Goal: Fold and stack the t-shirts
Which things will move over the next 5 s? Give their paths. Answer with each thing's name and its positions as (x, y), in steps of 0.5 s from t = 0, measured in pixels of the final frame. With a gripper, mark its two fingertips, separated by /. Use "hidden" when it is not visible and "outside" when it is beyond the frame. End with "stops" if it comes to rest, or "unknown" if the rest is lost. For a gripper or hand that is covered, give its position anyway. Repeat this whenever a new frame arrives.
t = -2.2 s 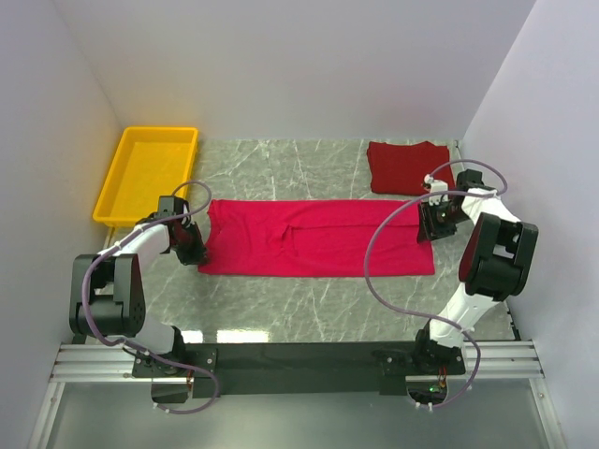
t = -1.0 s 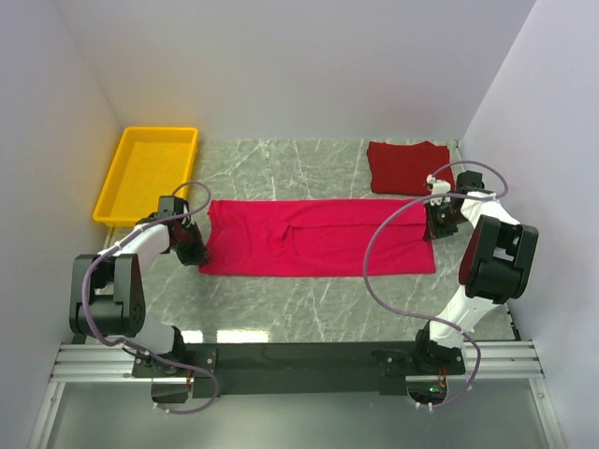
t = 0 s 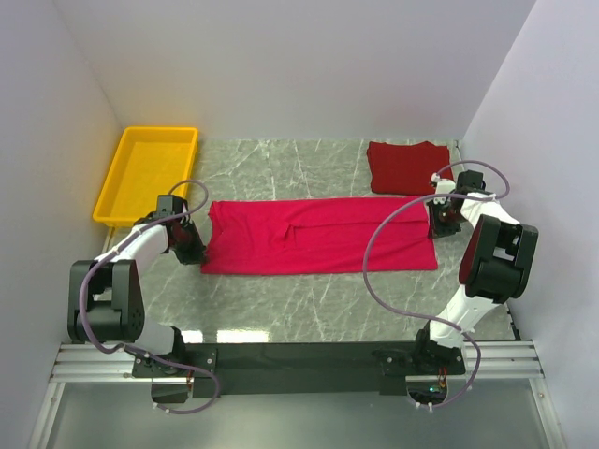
robot's left gripper: (207, 260)/(208, 260) (191, 229)/(203, 222) (210, 217)/(225, 210) (218, 200)/(227, 196) (213, 205)/(224, 202) (209, 207)/(220, 205) (180, 191)/(205, 180) (175, 215)/(197, 200) (185, 231)/(204, 214) (186, 234)/(205, 218) (188, 237)/(207, 219)
robot's right gripper: (429, 237)/(430, 237) (424, 224)/(435, 223) (386, 228)/(395, 219) (377, 255)/(381, 243) (375, 253)/(380, 240) (374, 251)/(378, 239) (309, 213)/(313, 202) (280, 196)/(288, 187) (279, 209)/(288, 200) (278, 209)/(286, 201) (280, 206)/(281, 205)

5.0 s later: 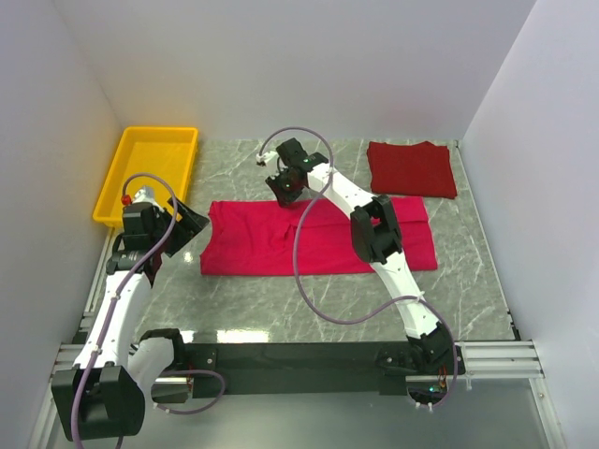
bright pink-red t-shirt: (320, 237) (320, 237) (320, 231) (329, 221) (334, 215) (334, 214) (333, 213) (332, 212) (324, 210) (310, 208) (310, 208)
robot's left gripper: (188, 237)/(207, 219) (188, 237)/(207, 220) (190, 242)/(209, 224) (194, 243)/(211, 225) (206, 244)/(219, 225) (231, 237)/(240, 221) (234, 216)/(239, 204) (232, 202)/(232, 202) (221, 177)/(221, 177) (213, 169)/(220, 164) (235, 187)/(246, 179)
robot's right gripper: (280, 207)/(282, 205) (281, 205)/(281, 205) (287, 197)/(287, 197) (307, 180)/(307, 180) (310, 168)/(325, 171) (327, 164)/(348, 161) (339, 182)/(360, 174) (351, 180)/(371, 173) (353, 182)/(373, 175) (357, 191)/(377, 180) (378, 230)/(394, 215)

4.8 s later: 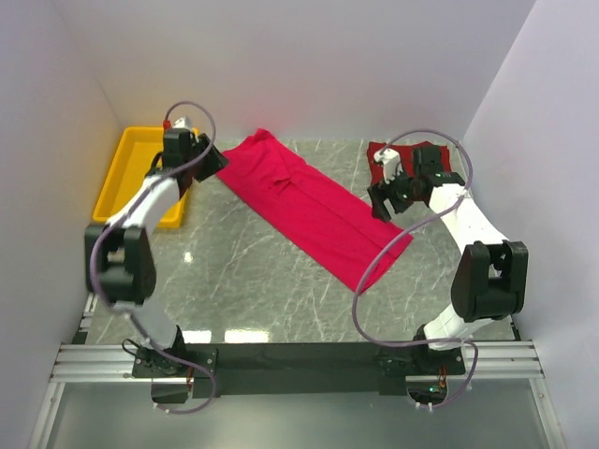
bright pink-red t-shirt: (310, 208) (310, 208) (310, 208) (310, 208) (310, 208) (306, 223) (303, 241) stops
robot's left gripper: (218, 169)/(229, 162) (278, 260)/(287, 250) (320, 278)/(326, 266) (350, 292)/(356, 281) (355, 286)/(355, 286) (334, 300)/(334, 300) (325, 335)/(325, 335) (306, 321)/(324, 307) (301, 320)/(325, 328) (301, 251)/(324, 258) (304, 315)/(322, 337)
robot's right gripper: (373, 215)/(391, 200) (380, 260)/(395, 242) (385, 247)/(404, 233) (390, 241)/(410, 228) (394, 245)/(414, 232) (394, 252)/(412, 238) (392, 266)/(407, 248) (402, 300)/(398, 271) (397, 316)/(385, 290) stops

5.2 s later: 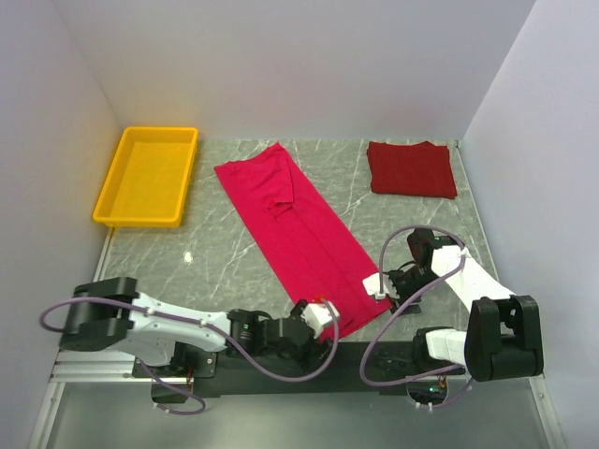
bright pink-red t-shirt: (303, 241) (303, 241) (304, 243) (304, 245) (304, 245) (304, 244) (301, 236) (297, 227) (293, 222) (288, 217) (286, 213)
robot's left gripper: (311, 329)/(327, 355) (319, 325)/(333, 347) (326, 339)/(330, 343) (323, 339)/(323, 339) (324, 339)/(324, 339) (325, 339)/(325, 339) (323, 315)/(323, 315) (310, 287)/(310, 287) (288, 254)/(288, 254) (268, 238)/(268, 238) (258, 227)/(258, 227)
robot's right gripper: (393, 316)/(383, 295) (391, 314)/(383, 293) (393, 310)/(385, 290) (394, 315)/(386, 295) (393, 318)/(386, 303) (387, 306)/(387, 306) (379, 280)/(379, 280) (372, 264)/(372, 264) (342, 223)/(342, 223) (319, 204)/(319, 204) (306, 198)/(306, 198)

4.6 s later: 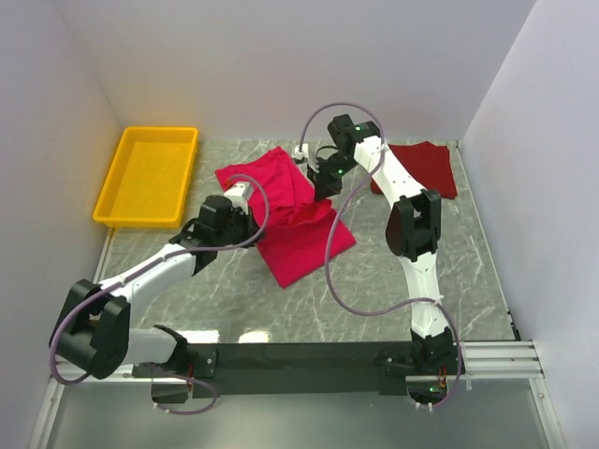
robot's left gripper: (264, 233)/(264, 233) (257, 227)/(257, 227) (254, 222)/(254, 222) (252, 220)/(252, 220) (251, 216)/(251, 216) (249, 214)/(249, 214) (236, 206)/(253, 204) (222, 197)/(242, 192) (247, 272)/(260, 260) (259, 276)/(272, 260) (272, 268)/(281, 256)
robot's right gripper: (315, 201)/(315, 201) (305, 196)/(305, 196) (301, 192)/(301, 192) (299, 193)/(299, 193) (299, 189)/(299, 189) (298, 187)/(298, 187) (294, 181)/(300, 170) (315, 195)/(325, 187) (338, 233)/(352, 230) (343, 225)/(357, 226) (339, 231)/(350, 234)

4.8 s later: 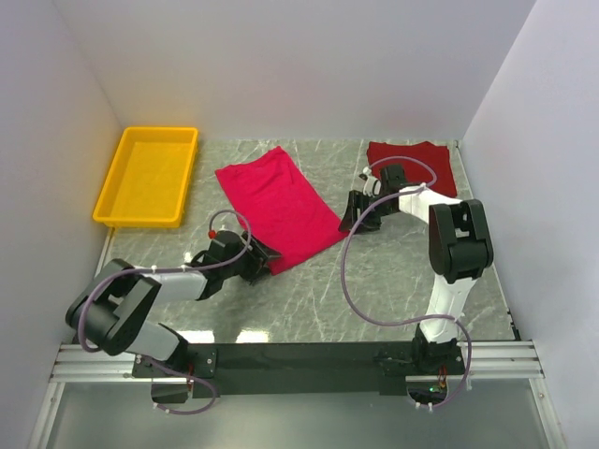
bright pink-red t-shirt: (282, 209) (289, 217) (297, 230) (300, 237) stops
robot's left gripper: (269, 269)/(280, 254) (276, 267)/(279, 264) (285, 289)/(285, 288) (272, 299)/(285, 291) (272, 295)/(291, 301) (287, 308)/(306, 323) (291, 307)/(310, 322) (286, 306)/(302, 317) (283, 303)/(303, 310) (285, 316)/(298, 313) (292, 305)/(309, 309)
robot's right gripper: (339, 229)/(352, 232) (341, 234)/(342, 235) (360, 259)/(360, 259) (366, 259)/(379, 258) (381, 289)/(378, 267) (374, 283)/(366, 263) (370, 273)/(363, 257) (369, 275)/(362, 263) stops

